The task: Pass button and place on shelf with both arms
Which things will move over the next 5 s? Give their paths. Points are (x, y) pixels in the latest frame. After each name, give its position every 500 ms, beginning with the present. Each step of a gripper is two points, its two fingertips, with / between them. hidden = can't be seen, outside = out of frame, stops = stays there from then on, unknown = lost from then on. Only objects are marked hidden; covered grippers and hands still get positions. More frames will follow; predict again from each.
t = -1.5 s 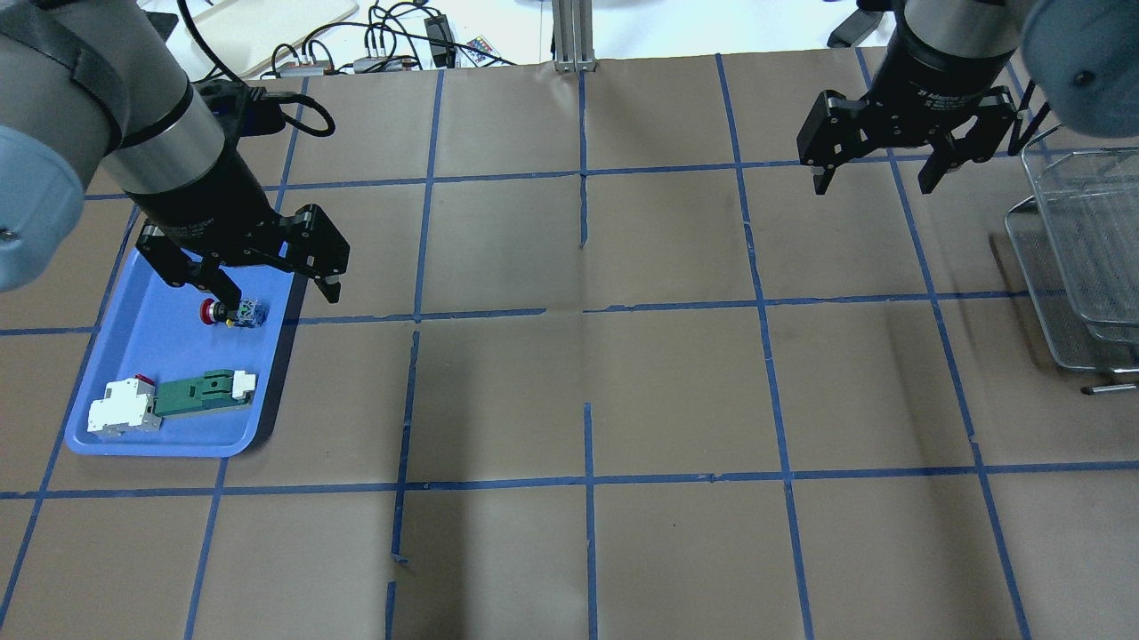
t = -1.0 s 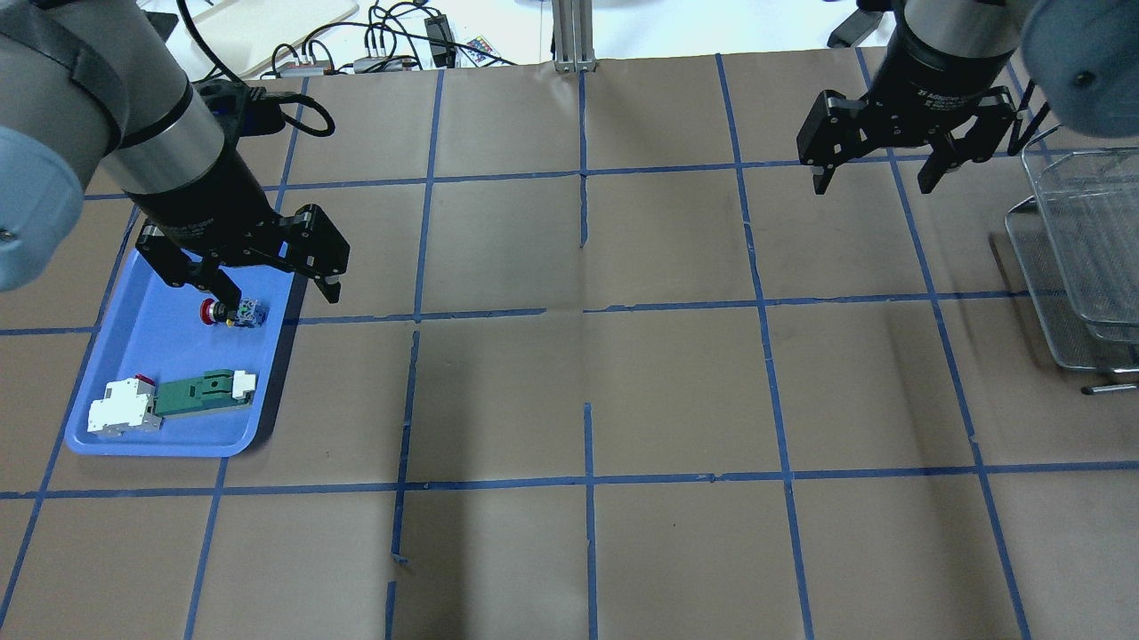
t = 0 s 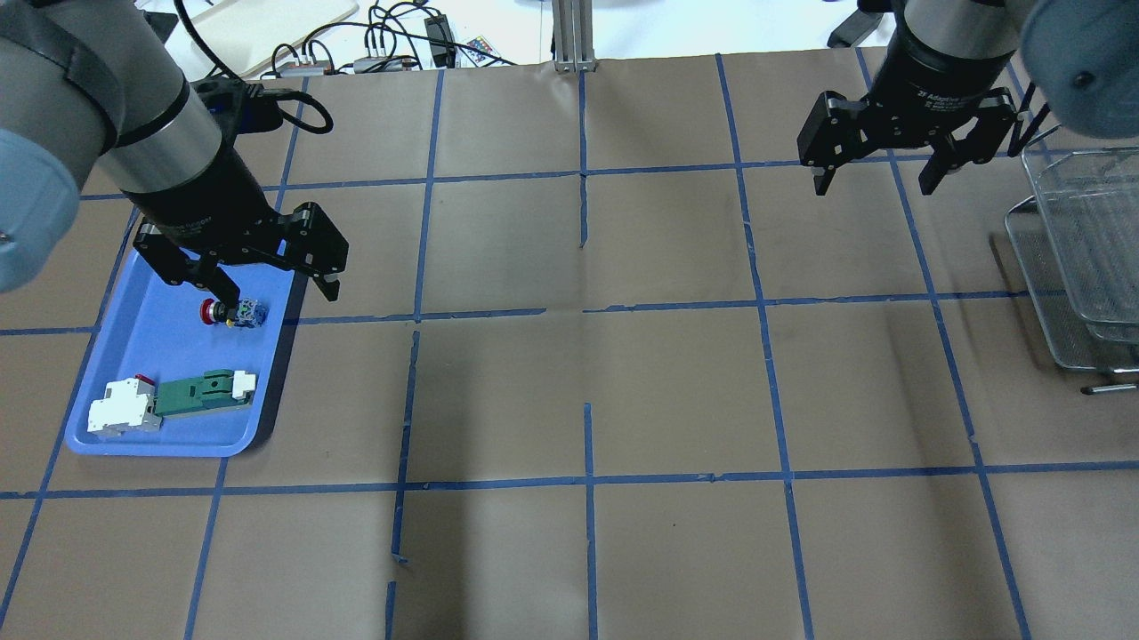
robot's left gripper: (241, 301)/(332, 293) (242, 303)/(333, 295) (229, 297)/(316, 279) (116, 297)/(190, 251) (50, 329)/(101, 266) (76, 327)/(101, 261) (129, 329)/(141, 269) (164, 329)/(172, 271) (185, 329)/(190, 272) (195, 330)/(201, 274) (203, 331)/(209, 276)
robot's right gripper: (824, 188)/(921, 187) (824, 188)/(921, 187) (825, 188)/(922, 186) (823, 189)/(920, 187) (820, 189)/(917, 187) (822, 191)/(920, 189) (824, 190)/(922, 188) (825, 191)/(923, 188) (824, 199)/(922, 196) (825, 211)/(920, 199) (826, 212)/(921, 201)

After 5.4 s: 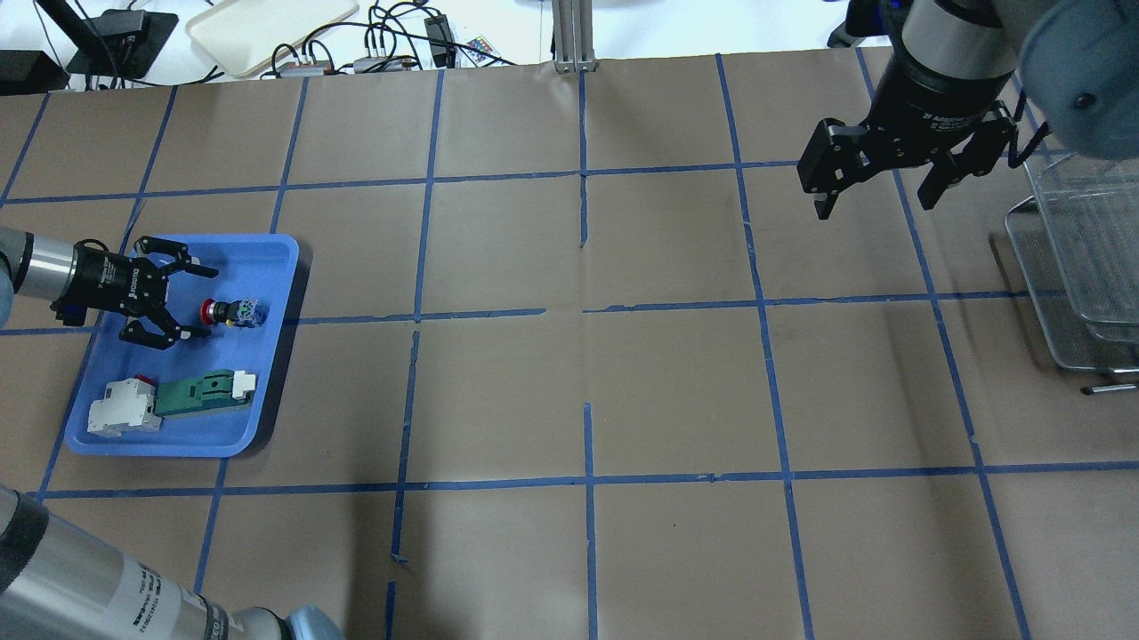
red push button: (231, 313) (233, 313) (233, 313) (251, 280) (338, 238) (499, 211) (620, 206) (695, 224) (730, 236) (738, 241) (740, 241)
robot's left gripper: (208, 331)/(215, 276) (218, 328)/(222, 290) (221, 323)/(224, 299) (235, 289)/(240, 263) (358, 236)/(361, 209) (487, 216)/(487, 187) (620, 230)/(614, 200) (684, 245)/(675, 213) (707, 258)/(698, 226) (716, 263)/(706, 231) (717, 261)/(707, 229)
robot's right gripper: (826, 211)/(921, 201) (829, 203)/(925, 193) (833, 200)/(931, 191) (836, 199)/(937, 189) (845, 189)/(944, 167) (858, 199)/(948, 157) (854, 233)/(911, 165) (834, 273)/(842, 201) (806, 276)/(794, 204) (790, 281)/(775, 202) (780, 322)/(766, 244)

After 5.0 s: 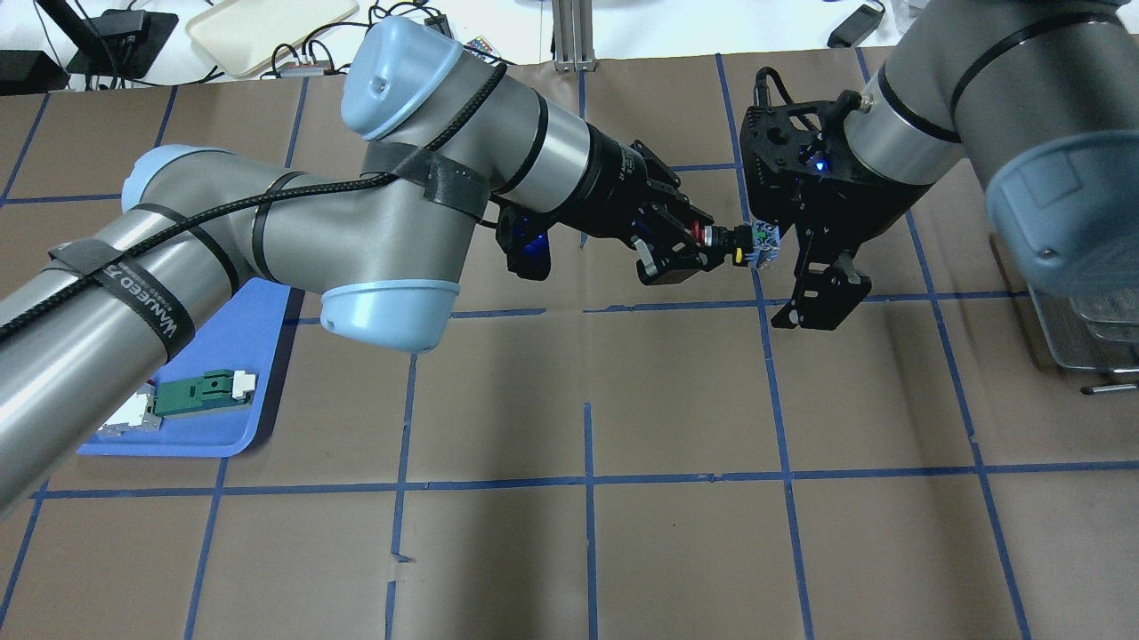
red push button: (740, 242) (742, 237) (742, 234) (742, 232) (742, 228) (748, 222) (766, 217) (896, 189) (1075, 195) hidden hidden
robot's left gripper: (717, 261)/(707, 229) (717, 260)/(708, 227) (719, 256)/(709, 222) (719, 255)/(709, 221) (720, 254)/(710, 220) (720, 251)/(706, 208) (693, 254)/(672, 182) (532, 233)/(534, 158) (308, 268)/(368, 213) (182, 259)/(272, 222) (161, 250)/(260, 229)
robot's right gripper: (782, 322)/(767, 244) (775, 306)/(764, 226) (765, 301)/(756, 221) (757, 290)/(750, 217) (752, 260)/(749, 222) (753, 254)/(750, 217) (765, 250)/(762, 213) (912, 210)/(909, 174) (1121, 208)/(1115, 175) outside outside

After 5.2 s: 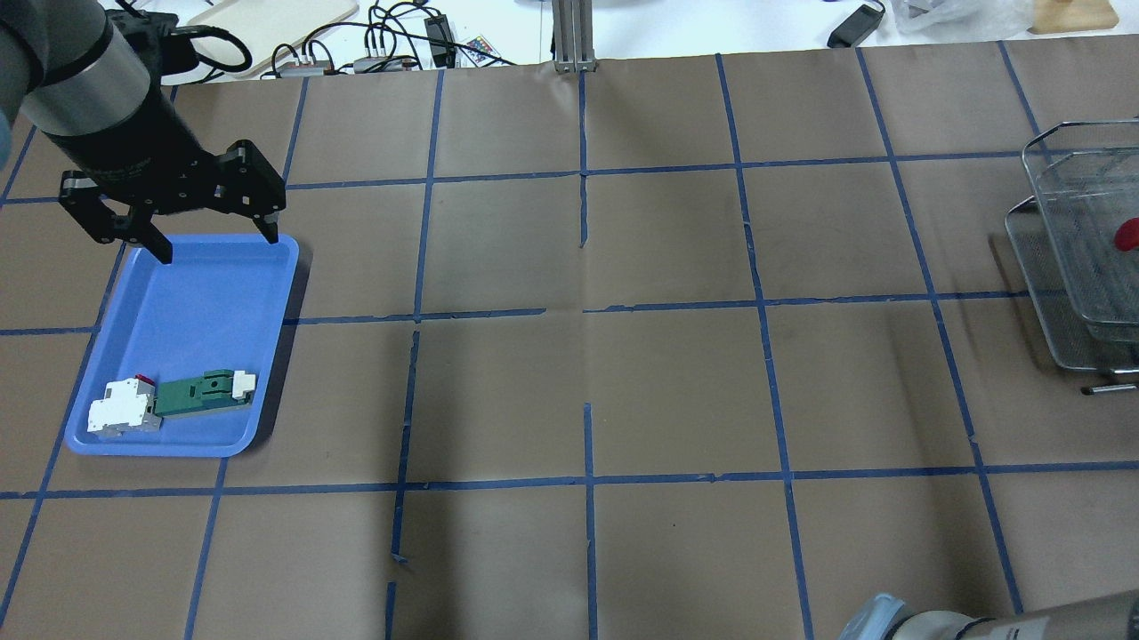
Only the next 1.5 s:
robot's left gripper: (178, 256)/(274, 238) (236, 285)/(326, 274) (217, 298)/(308, 299) (212, 300)/(304, 302)
robot's right gripper: outside outside/(1133, 153) (915, 221)/(948, 150) (809, 211)/(893, 176)

